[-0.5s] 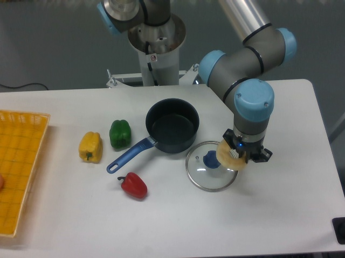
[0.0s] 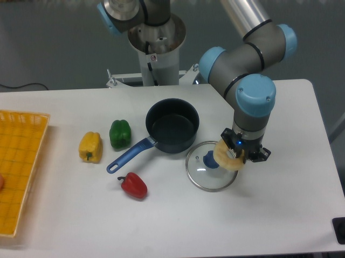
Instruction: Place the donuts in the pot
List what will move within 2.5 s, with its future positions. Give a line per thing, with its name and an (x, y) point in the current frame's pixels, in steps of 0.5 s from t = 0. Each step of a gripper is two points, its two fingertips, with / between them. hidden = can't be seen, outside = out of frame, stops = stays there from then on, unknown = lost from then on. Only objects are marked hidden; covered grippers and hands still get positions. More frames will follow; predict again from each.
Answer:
tan glazed donut: (228, 155) (221, 150) (202, 142) (182, 134) (175, 129) (170, 125)
gripper: (247, 161)/(239, 157) (239, 155)/(231, 150) (221, 150)/(213, 145) (198, 141)/(192, 136) (190, 136)/(184, 130) (185, 132)/(178, 125)

